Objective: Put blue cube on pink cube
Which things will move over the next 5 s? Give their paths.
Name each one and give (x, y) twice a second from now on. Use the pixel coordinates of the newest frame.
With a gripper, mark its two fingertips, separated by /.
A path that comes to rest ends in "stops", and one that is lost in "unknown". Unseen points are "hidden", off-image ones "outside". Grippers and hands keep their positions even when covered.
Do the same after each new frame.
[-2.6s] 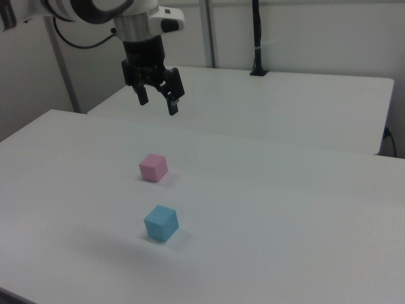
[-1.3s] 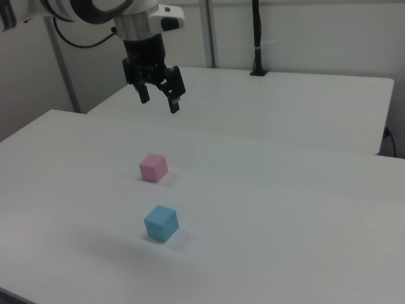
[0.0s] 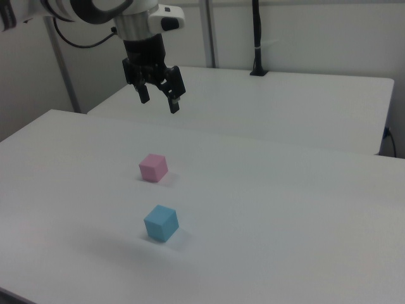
gripper: (175, 111)/(148, 103) (175, 111)/(148, 103) (174, 111)/(147, 102) (174, 111)/(146, 102) (174, 113)/(147, 105) (175, 111)/(148, 103) (176, 110)/(146, 104) (171, 113)/(138, 109) (160, 138)/(129, 133) (153, 175)/(123, 169) (156, 198)/(127, 192)

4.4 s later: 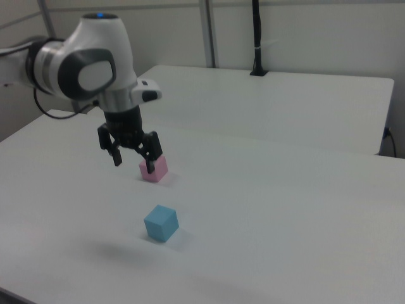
blue cube: (161, 223) (161, 223) (161, 223) (161, 222) (161, 222) (164, 204) (162, 174) (148, 146) (138, 126) (141, 134) (143, 142)
gripper: (151, 170)/(121, 164) (156, 195)/(127, 189) (163, 207)/(135, 200) (167, 219)/(139, 213) (170, 225)/(148, 221) (172, 213)/(156, 209) (170, 166)/(154, 162) (154, 136)/(137, 132) (142, 126)/(126, 123) (142, 131)/(128, 128) (149, 145)/(136, 143)

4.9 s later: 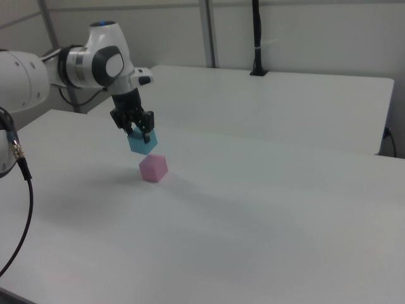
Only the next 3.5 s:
blue cube: (142, 140) (143, 147) (145, 150) (147, 151) stops
gripper: (148, 142)/(134, 140) (149, 149)/(136, 147) (150, 153)/(137, 152) (154, 153)/(139, 151) (162, 148)/(141, 145) (167, 122)/(146, 116) (157, 112)/(134, 106) (158, 116)/(130, 112)

